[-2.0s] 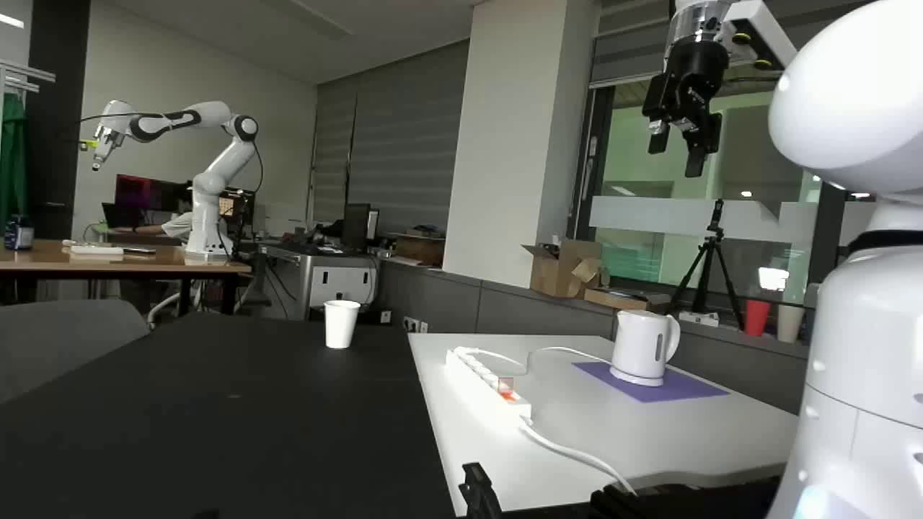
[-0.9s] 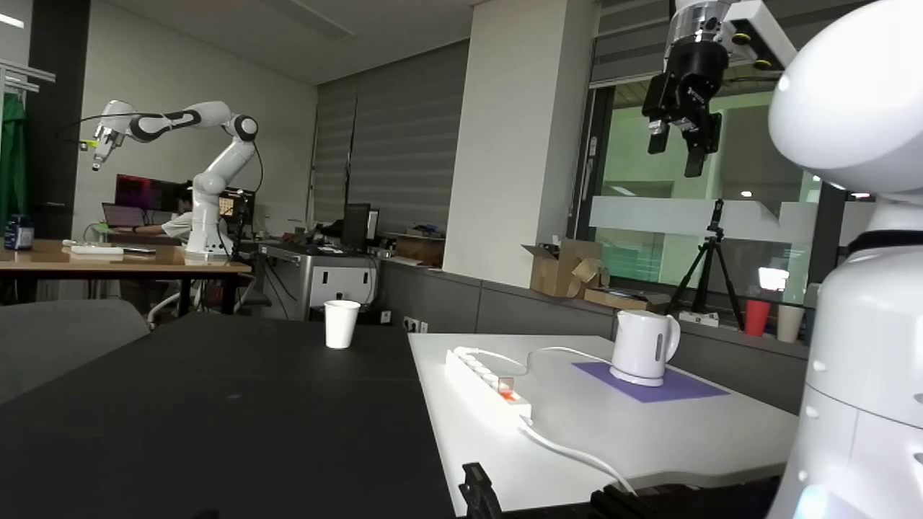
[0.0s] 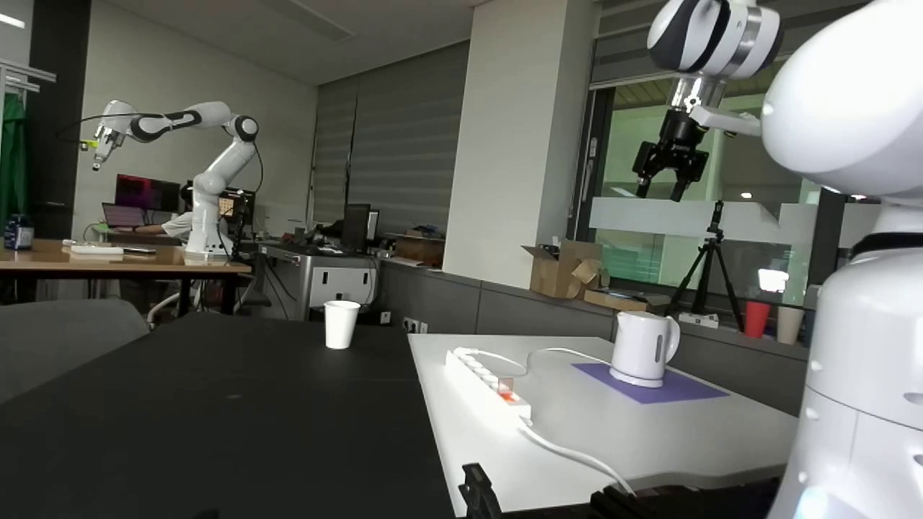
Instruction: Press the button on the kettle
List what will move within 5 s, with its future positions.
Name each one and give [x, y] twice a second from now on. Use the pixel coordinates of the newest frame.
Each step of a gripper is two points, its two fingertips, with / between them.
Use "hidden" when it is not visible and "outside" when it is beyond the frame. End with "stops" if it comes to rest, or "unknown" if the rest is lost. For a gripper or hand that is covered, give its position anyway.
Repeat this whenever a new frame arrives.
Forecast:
gripper: [674, 198]/[642, 195] [687, 212]/[673, 212] [699, 215]/[697, 215] [698, 214]/[696, 214] [698, 214]/[696, 214] [691, 219]/[691, 219] [684, 240]/[684, 240] [678, 252]/[678, 252] [679, 251]/[678, 251] [678, 255]/[678, 255] [685, 273]/[685, 273]

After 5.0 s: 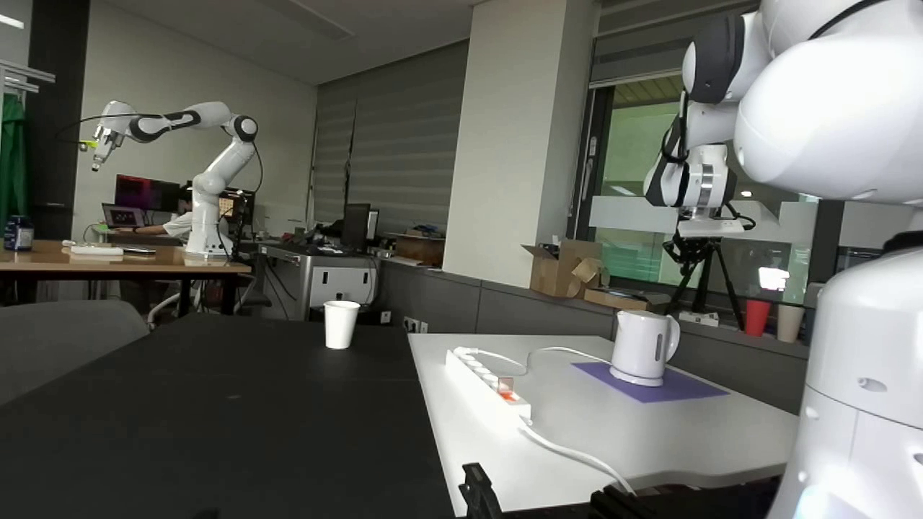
gripper: [685, 273]/[685, 273] [690, 290]/[689, 290] [692, 307]/[692, 307] [692, 309]/[691, 309] [692, 309]/[692, 309] [691, 311]/[691, 311] [683, 309]/[682, 309] [676, 313]/[676, 313] stops

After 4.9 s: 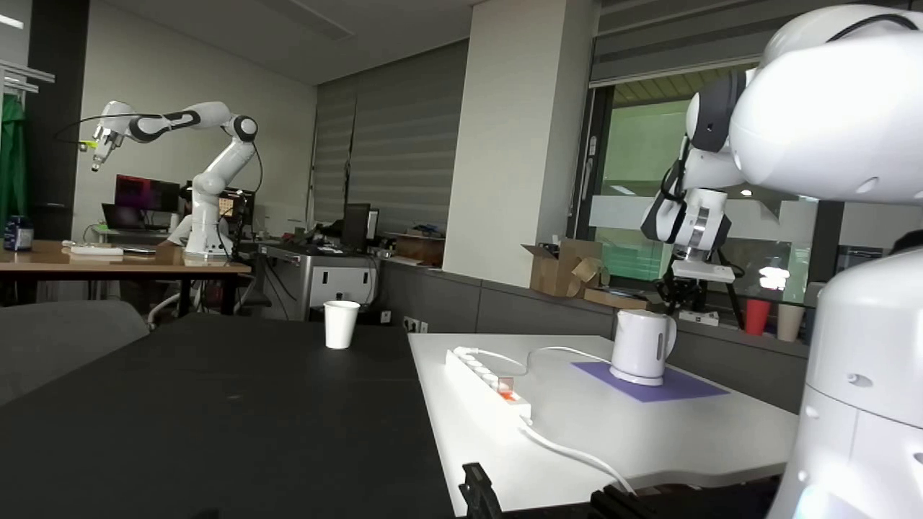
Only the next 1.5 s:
gripper: [670, 313]/[669, 313] [668, 292]/[668, 292] [681, 283]/[664, 283] [698, 271]/[666, 273]

